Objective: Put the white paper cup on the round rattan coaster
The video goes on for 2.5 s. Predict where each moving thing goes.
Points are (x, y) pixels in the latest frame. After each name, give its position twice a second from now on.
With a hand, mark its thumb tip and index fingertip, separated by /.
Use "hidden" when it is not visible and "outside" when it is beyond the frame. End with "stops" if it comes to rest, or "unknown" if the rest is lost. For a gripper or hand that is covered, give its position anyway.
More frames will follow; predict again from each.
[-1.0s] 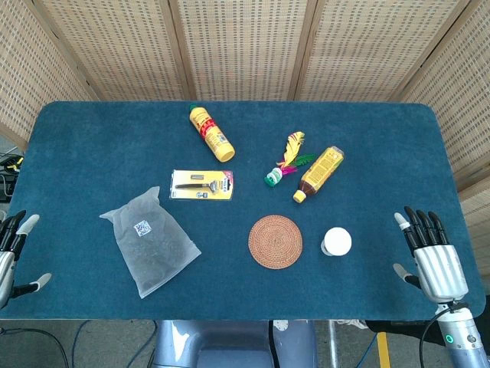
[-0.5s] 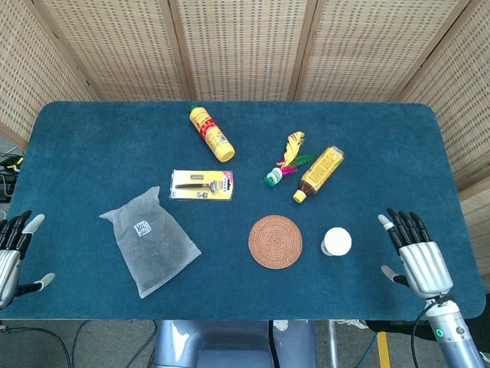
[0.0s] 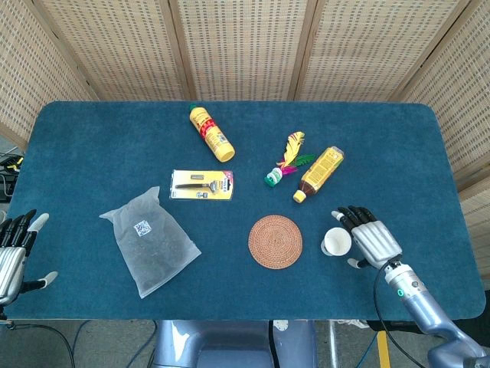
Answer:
white paper cup: (336, 241) (335, 243) (327, 243) (298, 236) (280, 240) (276, 237)
right robot hand: (349, 261)/(333, 212) (339, 260)/(326, 222) (327, 257)/(318, 230) (298, 249)/(287, 223) (282, 253)/(270, 225) (278, 252)/(258, 211)

